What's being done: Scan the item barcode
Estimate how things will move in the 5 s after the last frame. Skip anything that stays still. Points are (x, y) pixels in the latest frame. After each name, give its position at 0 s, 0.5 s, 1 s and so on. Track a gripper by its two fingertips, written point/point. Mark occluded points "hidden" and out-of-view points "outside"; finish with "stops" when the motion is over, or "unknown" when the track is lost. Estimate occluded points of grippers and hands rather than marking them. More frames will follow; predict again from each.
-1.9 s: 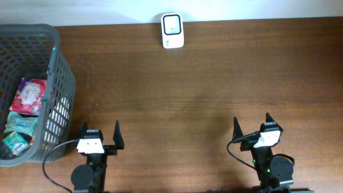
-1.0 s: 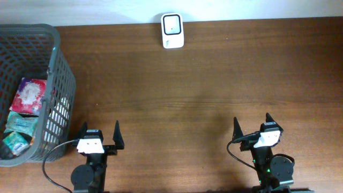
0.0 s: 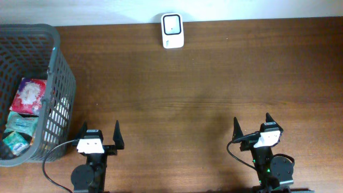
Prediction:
robot's left gripper: (85, 124)/(114, 122) (85, 124)/(114, 122) (85, 124)/(114, 122) (85, 124)/(114, 122) (85, 124)/(114, 122) (85, 124)/(114, 122) (85, 124)/(114, 122) (85, 124)/(114, 122) (85, 124)/(114, 122) (79, 118)/(110, 116) (63, 116)/(107, 125)

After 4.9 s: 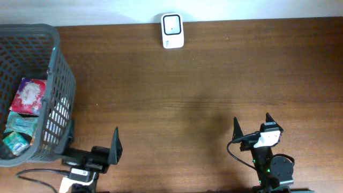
red and purple packet: (31, 96) (31, 96) (31, 96) (31, 96) (31, 96) (31, 96) (16, 71) (86, 44) (152, 47) (171, 66) (190, 84)
robot's left gripper: (72, 118)/(113, 126) (62, 53)/(109, 71) (34, 30)/(76, 31) outside/(8, 65) (21, 97)/(40, 76) (37, 95)/(42, 89) (6, 67)/(6, 67) (74, 12)/(74, 12) (187, 65)/(187, 65) (174, 60)/(194, 64) (14, 38)/(40, 24)

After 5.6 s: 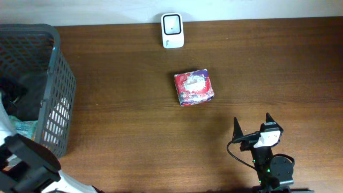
teal wipes pouch: (22, 128) hidden hidden (47, 62) (137, 54) (169, 85) (173, 84) stops
robot's left gripper: (2, 116)/(19, 98) (11, 134)/(25, 119) (25, 130)/(26, 130) outside (155, 54)/(156, 54) (172, 91)/(174, 91) (165, 78)/(178, 79) (142, 54)/(169, 54) (74, 58)/(107, 48) (34, 54)/(69, 36) outside/(16, 54)

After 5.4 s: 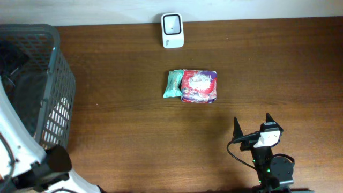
white tube with gold cap: (55, 121) (55, 121) (54, 122) (50, 123) (21, 65) (77, 50) (149, 73) (151, 86) stops
robot's left gripper: outside/(15, 63) (15, 122)/(39, 102) (39, 125)/(62, 110) (54, 121)/(56, 119) (4, 60)/(7, 58) (95, 48)/(98, 47) (149, 81)/(152, 80) (145, 79)/(157, 77) outside/(1, 63) (5, 113)/(37, 109) (17, 146)/(41, 147)

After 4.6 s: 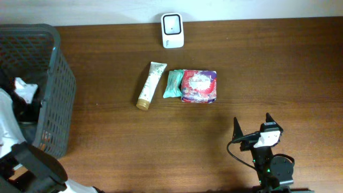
small orange packet: (43, 140) (43, 140) (37, 139) (43, 84) (90, 44) (155, 74) (165, 86) (163, 85) stops
robot's left gripper: (17, 124)/(47, 124) (19, 145)/(43, 145) (38, 145)/(48, 145) outside (116, 43)/(116, 43) (150, 72)/(151, 71) (145, 72)/(166, 70) outside/(29, 28) outside/(15, 115) (9, 151)/(27, 134) (19, 148)/(19, 147)

